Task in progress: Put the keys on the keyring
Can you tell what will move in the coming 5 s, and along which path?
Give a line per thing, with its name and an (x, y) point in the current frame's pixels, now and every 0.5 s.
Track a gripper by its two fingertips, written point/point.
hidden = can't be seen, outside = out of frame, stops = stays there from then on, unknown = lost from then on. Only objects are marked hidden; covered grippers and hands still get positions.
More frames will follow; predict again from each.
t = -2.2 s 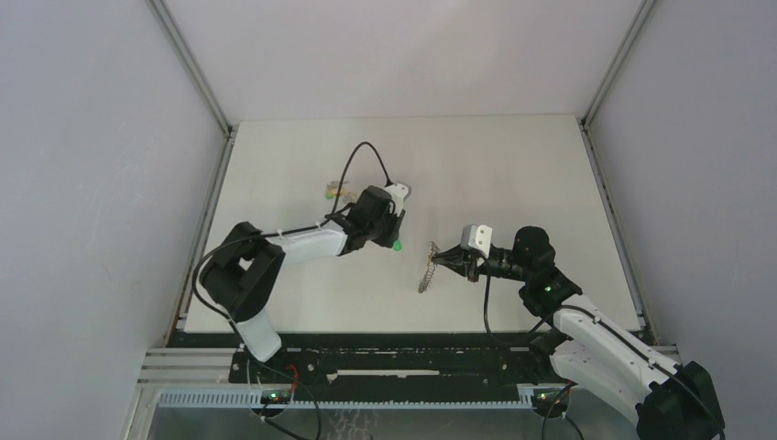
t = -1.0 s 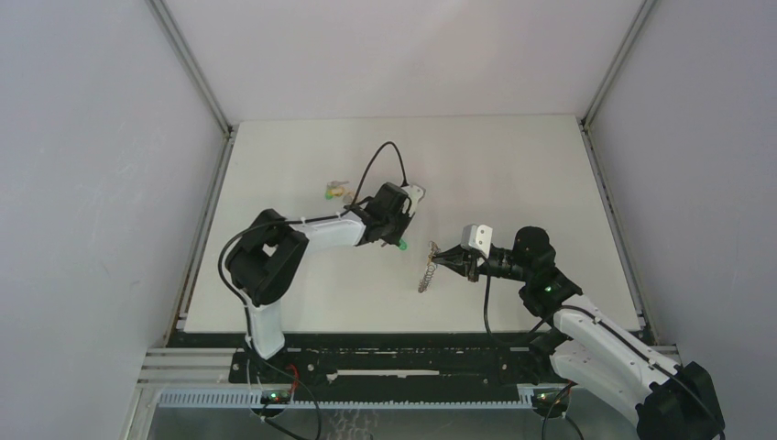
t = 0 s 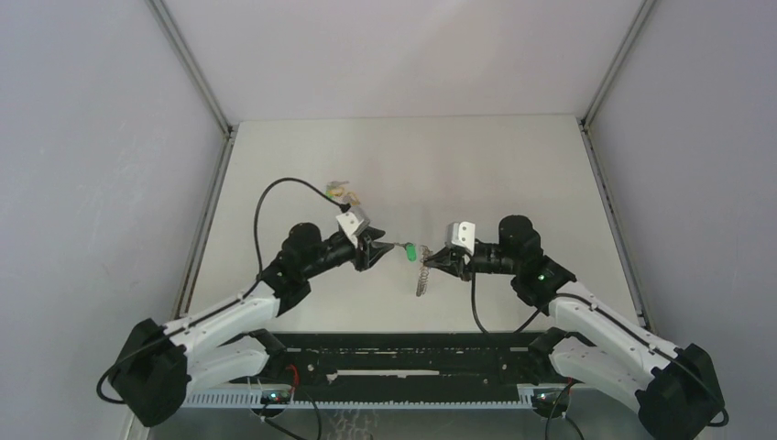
large metal keyring with coils: (422, 270) (408, 272) (404, 272) (408, 274) (409, 276) (408, 278) (408, 278) (406, 281) (398, 275) (380, 261) (360, 253)
robot's left gripper: (386, 233)/(394, 244) (395, 246)/(398, 262) (398, 256)/(400, 266) (405, 264)/(405, 271) (404, 260)/(405, 268) (405, 262)/(405, 267) (405, 265)/(405, 269) (404, 266)/(405, 270) (399, 262)/(399, 262) (378, 246)/(378, 246) (356, 239)/(356, 239)
robot's right gripper: (423, 262)/(423, 262) (407, 259)/(407, 259) (411, 265)/(411, 264) (409, 264)/(409, 263) (408, 266)/(408, 265) (406, 268)/(406, 267) (406, 269)/(406, 268) (404, 270)/(404, 269) (402, 269)/(401, 264) (411, 251)/(413, 239) (413, 238)/(417, 228)

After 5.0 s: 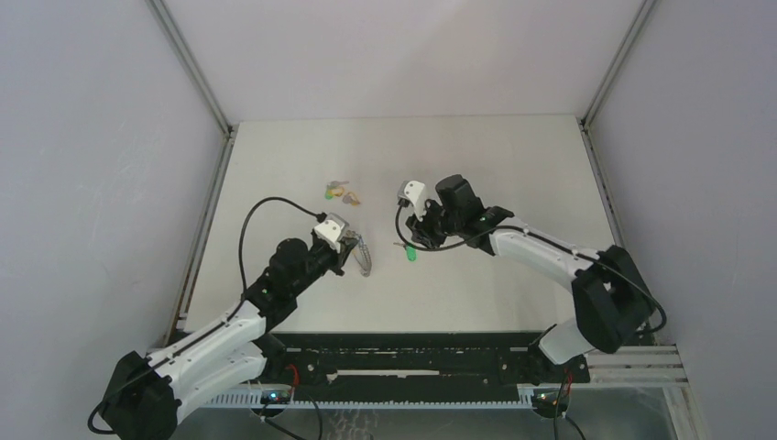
key with green tag: (409, 250) (409, 250) (409, 250) (408, 250) (408, 250) (408, 251) (408, 252) (423, 268) (435, 278) (428, 262) (422, 258)
robot's right gripper: (413, 238)/(418, 229) (412, 244)/(417, 237) (414, 247)/(417, 243) (413, 246)/(415, 243) (414, 244)/(416, 241) (412, 242)/(413, 239) (413, 244)/(413, 243) (418, 253)/(418, 253) (436, 274)/(437, 273) (416, 258)/(416, 258) (410, 258)/(411, 256)

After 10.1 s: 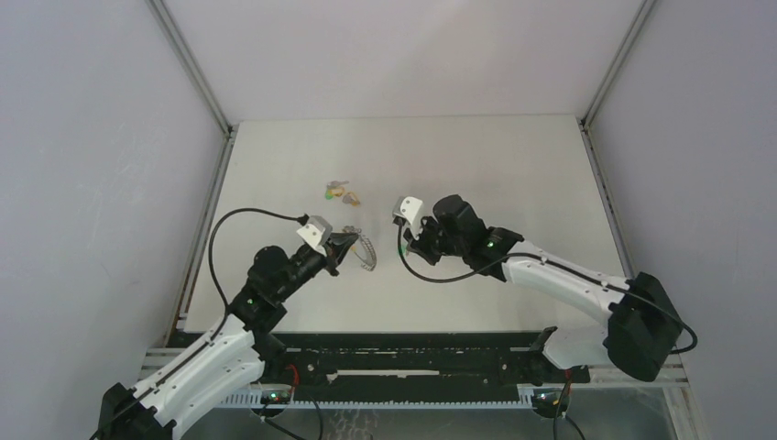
large metal keyring with coils: (362, 248) (377, 261) (382, 263) (384, 265) (383, 267) stops
key with green tag: (406, 249) (426, 237) hidden hidden hidden hidden hidden hidden hidden hidden hidden
robot's left gripper: (356, 234)/(356, 234) (375, 247)/(375, 247) (382, 249)/(382, 249) (382, 251)/(382, 251) (381, 254)/(381, 254) stops
robot's right gripper: (407, 248)/(407, 247) (428, 231)/(428, 230) (431, 231)/(431, 231) (429, 241)/(429, 240) (416, 251)/(416, 251) (404, 250)/(404, 249) (400, 254)/(400, 253) (397, 256)/(397, 256) stops

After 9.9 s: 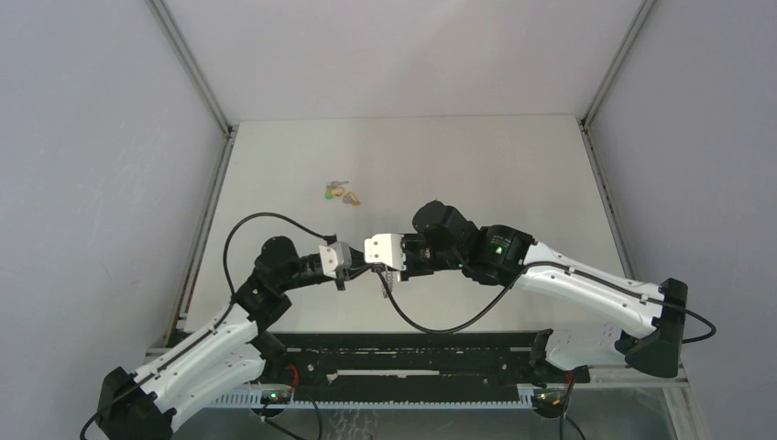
large metal keyring with coils: (387, 272) (385, 272) (386, 272) (386, 273) (386, 273) (385, 272) (370, 254) (347, 231) (337, 228) stops
robot's left gripper: (384, 259)/(384, 259) (383, 259)/(383, 259) (383, 259)/(383, 259) (383, 261)/(383, 261) (383, 261)/(383, 261) (383, 261)/(383, 261) (372, 242)/(372, 242) (335, 212)/(335, 212) stops
robot's right gripper: (394, 258)/(394, 257) (394, 258)/(393, 257) (394, 258)/(394, 258) (394, 258)/(394, 257) (393, 260)/(393, 259) (394, 259)/(393, 259) (408, 267)/(408, 266) (434, 291)/(434, 291) (429, 282)/(429, 282) (420, 272)/(421, 271) (417, 273)/(419, 271)

